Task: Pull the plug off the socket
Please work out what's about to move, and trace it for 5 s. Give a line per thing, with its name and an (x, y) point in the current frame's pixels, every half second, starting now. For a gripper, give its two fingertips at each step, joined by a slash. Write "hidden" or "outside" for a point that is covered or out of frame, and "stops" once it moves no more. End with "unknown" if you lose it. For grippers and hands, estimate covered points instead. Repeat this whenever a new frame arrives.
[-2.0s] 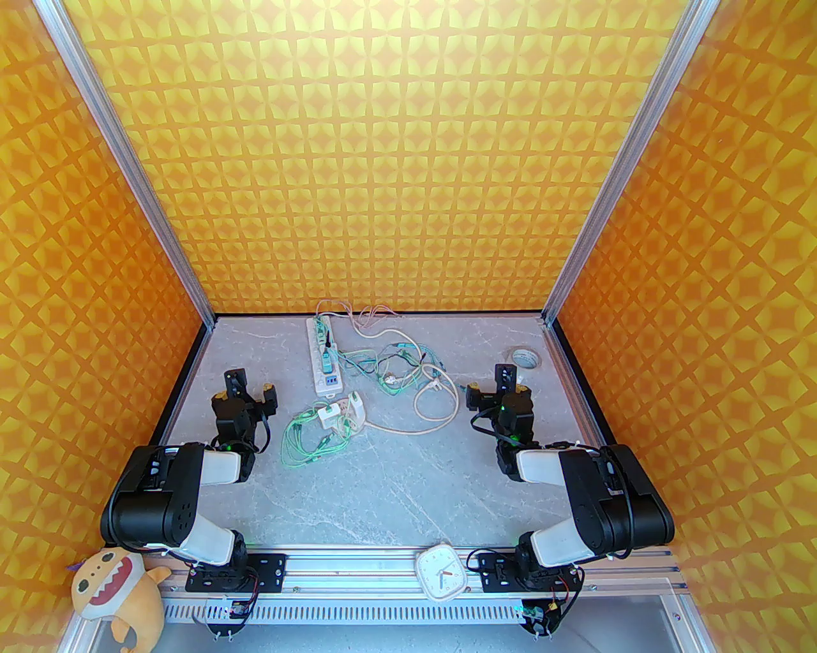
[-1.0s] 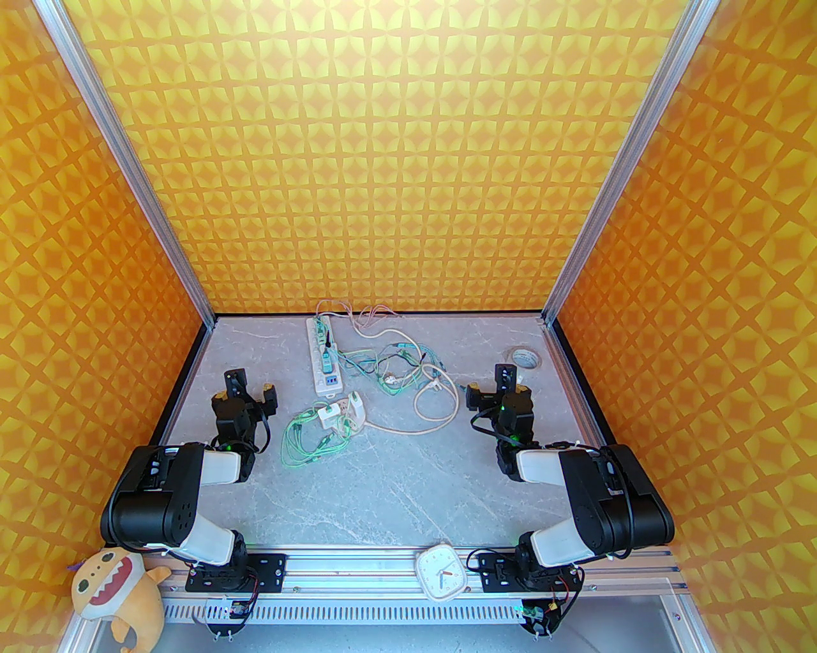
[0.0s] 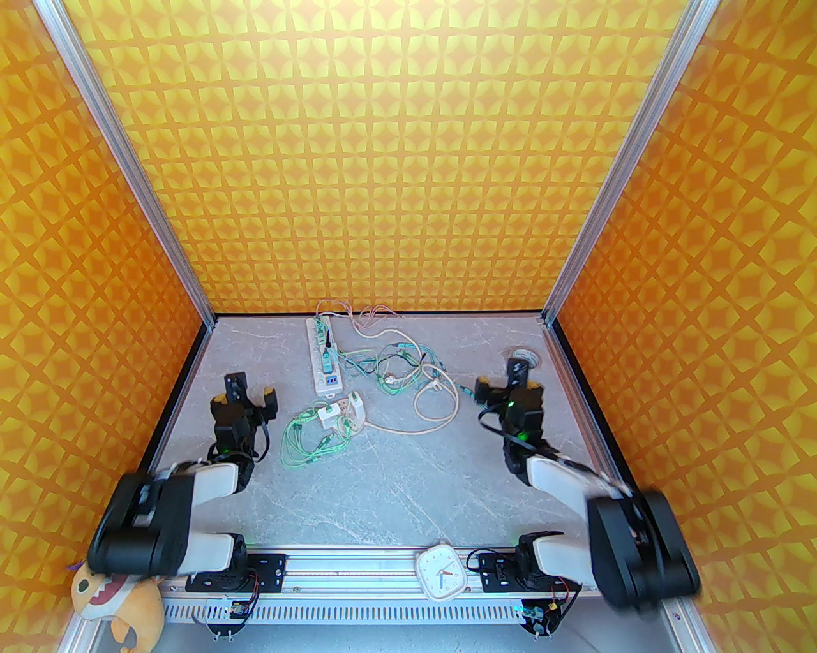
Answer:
left gripper: (225, 394)/(269, 389) (195, 363)/(249, 353) (249, 389)/(298, 380) (275, 411)/(319, 404) (278, 419)/(319, 413) (278, 420)/(319, 415) (283, 420)/(323, 415) (300, 407)/(336, 403) (311, 403)/(341, 402) (315, 403)/(342, 406) (319, 403)/(343, 408)
right gripper: (483, 379)/(534, 383) (483, 362)/(533, 367) (446, 373)/(494, 373) (396, 396)/(431, 383) (356, 408)/(380, 392) (342, 412)/(359, 398) (341, 413)/(354, 400) stops

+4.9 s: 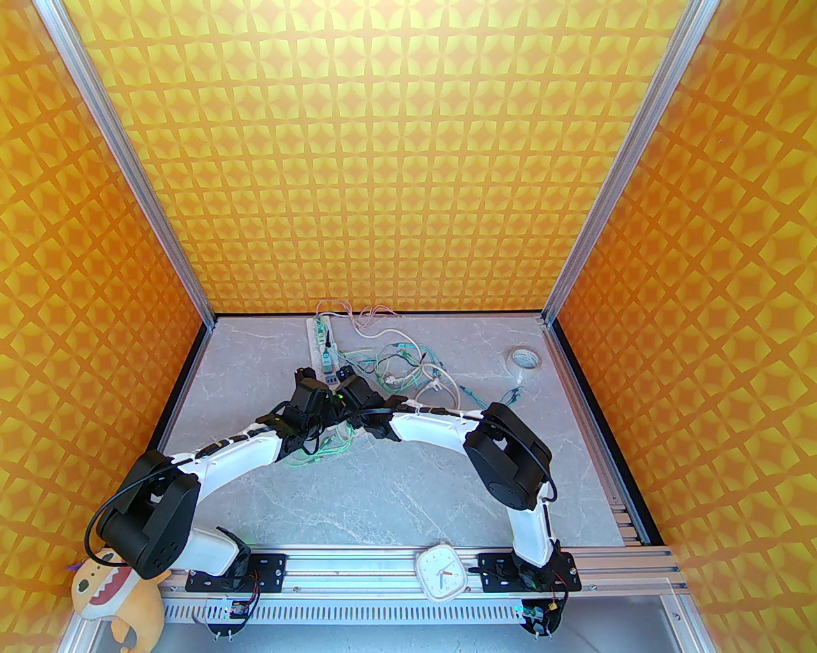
right gripper: (340, 420)/(350, 406) (350, 418)/(359, 404) (352, 418)/(361, 404) (354, 419)/(363, 405) (350, 421)/(359, 407) (347, 423)/(356, 409) (348, 423)/(357, 409) (345, 425)/(354, 411) (364, 417)/(373, 403) (368, 416)/(377, 402) (387, 439)/(401, 428)

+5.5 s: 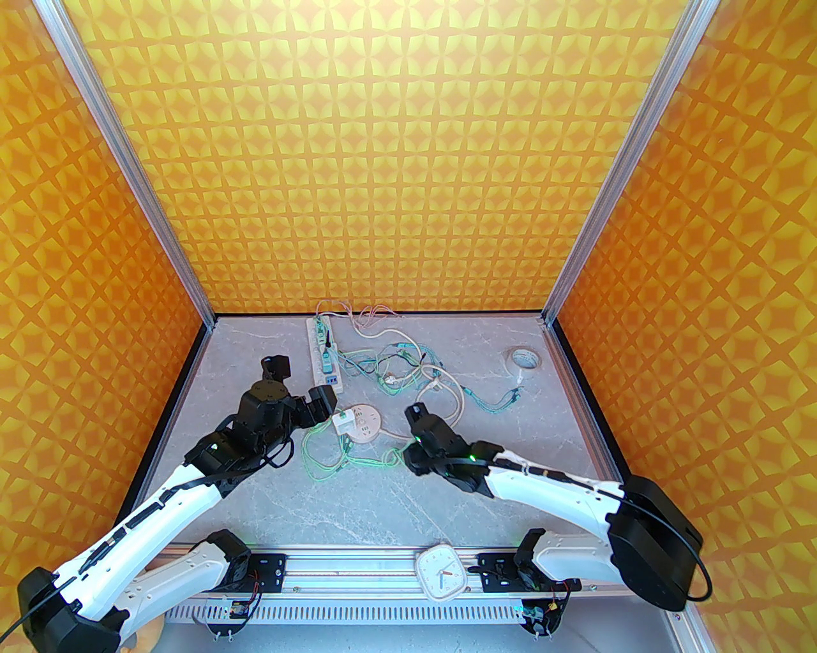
left gripper: (291, 394)/(331, 389) (292, 399)/(332, 394) (292, 399)/(333, 394) (297, 406)/(336, 401) (331, 415)/(361, 424) (341, 411)/(364, 427) stops
right gripper: (408, 464)/(428, 455) (412, 469)/(438, 458) (411, 466)/(446, 456) (400, 447)/(438, 440) (388, 424)/(428, 419) (389, 418)/(428, 414) (385, 418)/(418, 407) (376, 418)/(394, 403) (371, 418)/(380, 402) (369, 418)/(376, 402) (367, 418)/(373, 403)

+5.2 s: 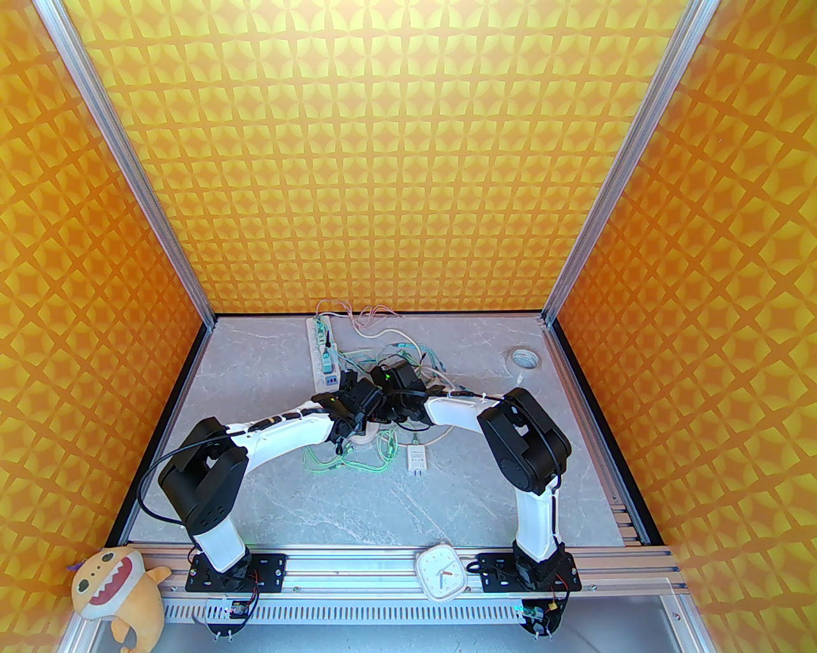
left gripper: (343, 416)/(359, 428) (333, 418)/(349, 431) (339, 417)/(354, 430) (336, 416)/(352, 429) (326, 414)/(343, 426) (296, 419)/(311, 430) (274, 425)/(292, 429) (245, 427)/(275, 414) (239, 409)/(273, 398) (250, 412)/(285, 403) (285, 401)/(315, 396)
right gripper: (366, 418)/(371, 403) (360, 419)/(365, 404) (361, 418)/(366, 403) (361, 418)/(366, 403) (363, 418)/(368, 403) (371, 415)/(379, 399) (368, 409)/(396, 394) (382, 408)/(420, 402) (390, 406)/(430, 403) stops

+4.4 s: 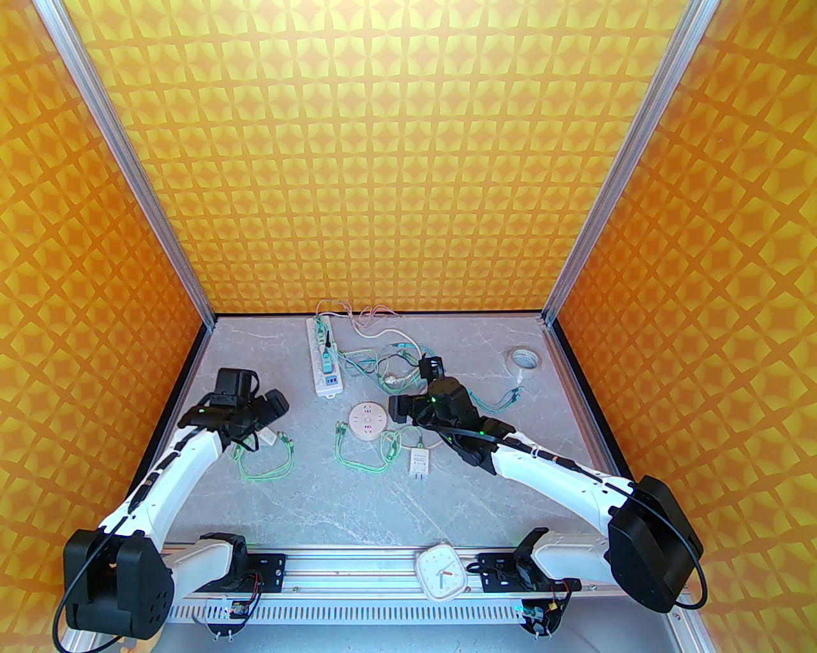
white power strip: (324, 356) (324, 356) (324, 356) (324, 356) (324, 356) (321, 363) (314, 382) (323, 403) (333, 413) stops
left gripper: (246, 409)/(283, 399) (276, 407)/(306, 400) (309, 385)/(336, 383) (318, 379)/(345, 377) (318, 378)/(347, 375) (314, 387)/(343, 384) (307, 408)/(336, 405) (318, 433)/(348, 429) (333, 446)/(369, 445) (317, 439)/(355, 436) (276, 425)/(314, 419)
right gripper: (391, 406)/(431, 403) (390, 406)/(431, 404) (389, 408)/(430, 405) (389, 409)/(429, 406) (389, 409)/(429, 406) (389, 409)/(429, 405) (388, 407)/(429, 405) (388, 407)/(429, 404) (387, 408)/(427, 405) (369, 414)/(406, 407) (335, 430)/(366, 416)

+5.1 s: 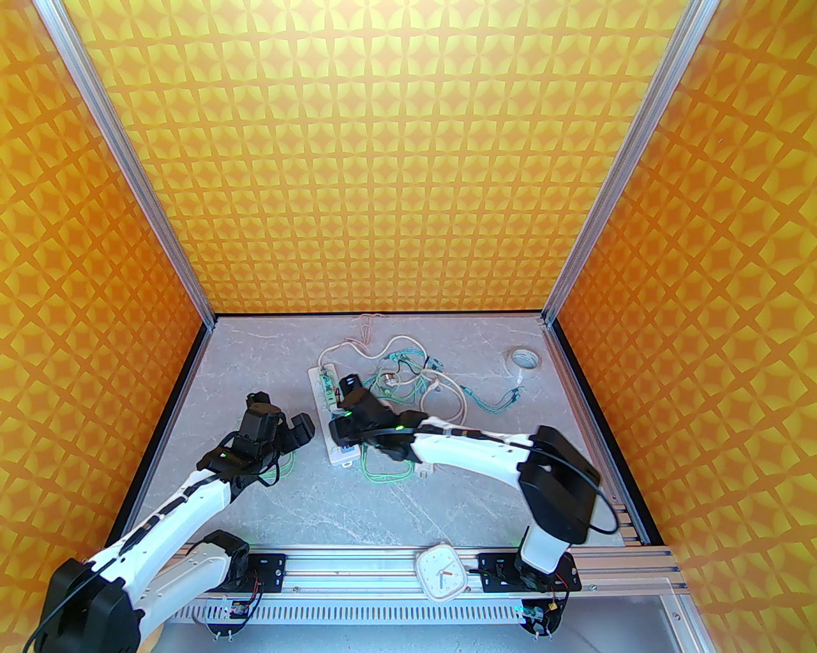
left gripper: (271, 423)/(309, 417) (275, 421)/(313, 416) (279, 420)/(313, 417) (302, 415)/(320, 428) (306, 415)/(323, 427) (317, 409)/(332, 426) (317, 415)/(333, 430) (319, 411)/(335, 426) (321, 410)/(335, 425) stops
right gripper: (331, 432)/(360, 417) (321, 437)/(343, 418) (318, 439)/(337, 420) (318, 439)/(336, 418) (319, 438)/(337, 417) (329, 429)/(344, 415) (333, 427)/(347, 415) stops

